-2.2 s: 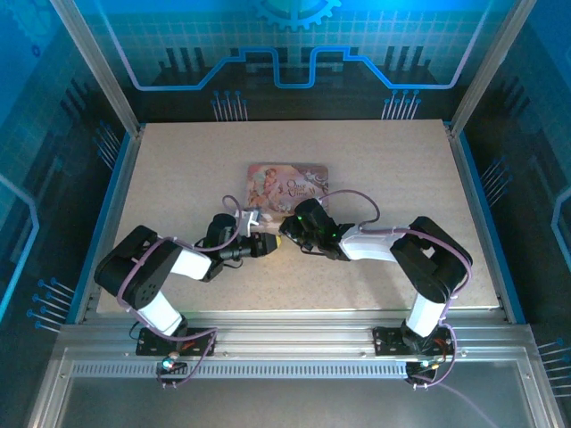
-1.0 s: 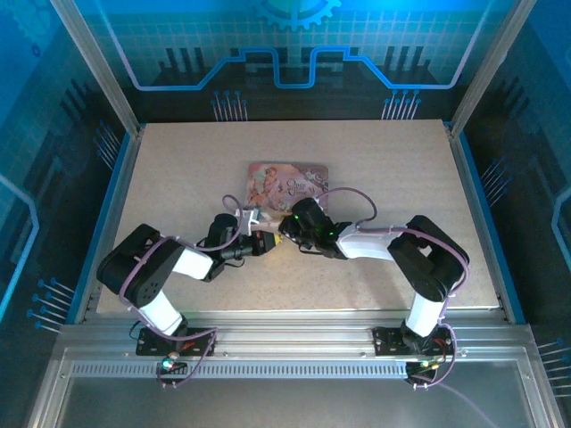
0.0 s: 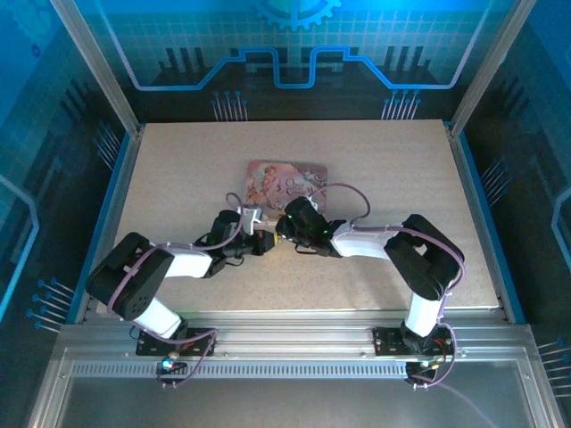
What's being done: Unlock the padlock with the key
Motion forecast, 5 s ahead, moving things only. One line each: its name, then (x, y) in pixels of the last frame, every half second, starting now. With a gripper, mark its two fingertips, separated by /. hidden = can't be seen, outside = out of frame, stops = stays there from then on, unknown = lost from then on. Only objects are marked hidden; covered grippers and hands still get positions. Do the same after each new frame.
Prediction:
robot's left gripper: (277, 238)/(277, 238) (277, 241)/(277, 241) (269, 239)/(274, 241) (268, 238)/(275, 239) (272, 242)/(274, 242) (267, 245)/(271, 245) (273, 244)/(273, 244) stops

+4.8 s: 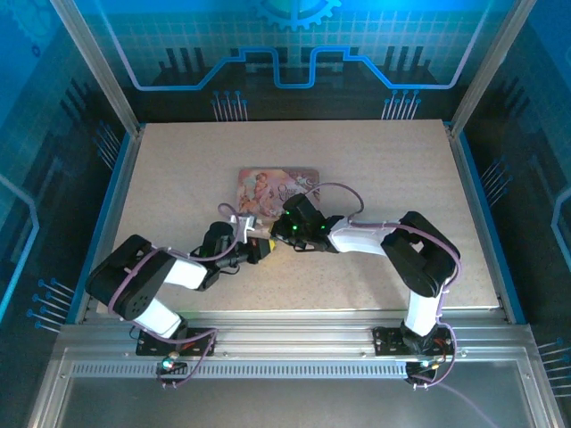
robot's right gripper: (275, 233)/(276, 234) (276, 231)/(278, 232) (276, 232)/(278, 233) (276, 232)/(278, 233) (276, 231)/(278, 232) (277, 234)/(279, 235) (280, 235)/(283, 236) (275, 238)/(290, 244) (279, 241)/(291, 246) (281, 242)/(282, 242) (281, 240)/(282, 240)

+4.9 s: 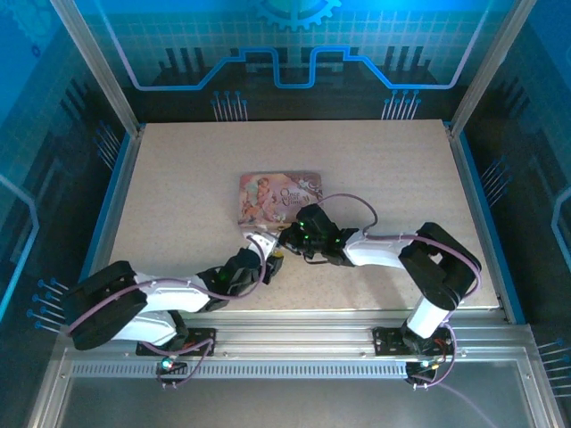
small metal key: (281, 251) (282, 252) (283, 252) (284, 253) hidden hidden hidden hidden hidden (294, 254) (301, 255)
robot's left gripper: (268, 246)/(279, 253) (250, 240)/(263, 242) (257, 240)/(268, 242) (259, 241)/(269, 244) (254, 237)/(264, 240) (246, 233)/(257, 237) (245, 235)/(256, 239) (245, 237)/(256, 241) stops
robot's right gripper: (281, 240)/(282, 240) (286, 242)/(287, 242) (288, 242)/(288, 243) (288, 242)/(289, 243) (287, 235)/(287, 235) (284, 235)/(285, 236) (292, 240)/(293, 240) (290, 238)/(290, 238) (298, 234)/(299, 235) (302, 237)/(302, 237) (313, 236)/(314, 236)

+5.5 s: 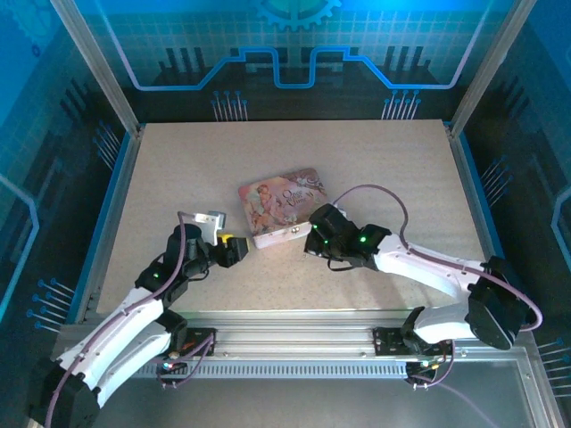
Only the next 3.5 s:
small metal key: (307, 255) (309, 263) (310, 270) stops
robot's left gripper: (232, 237)/(247, 240) (230, 241)/(246, 242) (230, 242)/(245, 243) (225, 239)/(243, 240) (186, 207)/(218, 204) (182, 218)/(213, 216) (187, 204)/(217, 204) (186, 198)/(216, 198)
robot's right gripper: (311, 242)/(312, 242) (294, 257)/(294, 257) (306, 260)/(307, 260) (312, 259)/(330, 258) (347, 206)/(380, 203) (380, 207)/(413, 210) (380, 202)/(411, 203) (373, 200)/(403, 198)

